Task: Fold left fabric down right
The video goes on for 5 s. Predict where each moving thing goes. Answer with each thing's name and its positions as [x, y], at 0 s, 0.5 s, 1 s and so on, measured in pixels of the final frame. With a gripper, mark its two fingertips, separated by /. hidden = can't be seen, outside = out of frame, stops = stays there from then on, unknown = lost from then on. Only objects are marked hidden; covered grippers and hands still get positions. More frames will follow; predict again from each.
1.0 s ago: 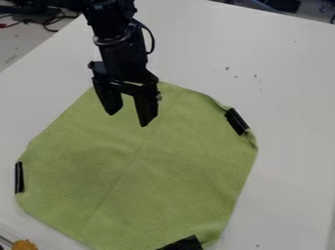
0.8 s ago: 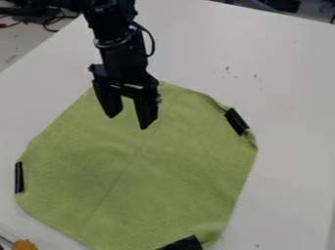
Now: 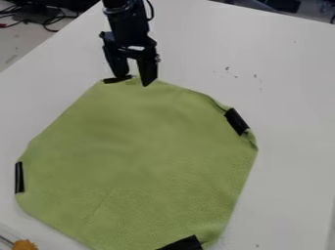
green cloth with black tape: [136, 163] [136, 163] [136, 163] [136, 163] [136, 163] [136, 163] [136, 163] [136, 163] [135, 162] [134, 160] [141, 145]
black robot gripper: [120, 77]/[146, 86] [110, 71]/[133, 79] [104, 68]/[126, 77] [104, 70]/[125, 79] [104, 72]/[124, 80] [104, 74]/[121, 80] [105, 75]/[120, 82] [104, 77]/[121, 84] [106, 81]/[115, 84] [106, 80]/[110, 82] [120, 55]/[124, 56]

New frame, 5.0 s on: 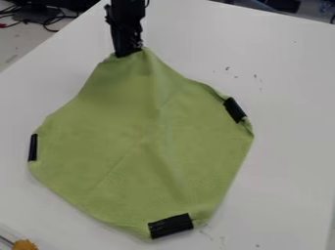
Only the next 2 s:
green cloth with black tape: [141, 145] [141, 146] [141, 159] [141, 163] [141, 163]
black robot gripper: [120, 55]/[124, 56] [119, 70]/[123, 71] [132, 106]/[136, 108] [139, 136]/[144, 138] [142, 161]/[147, 162]

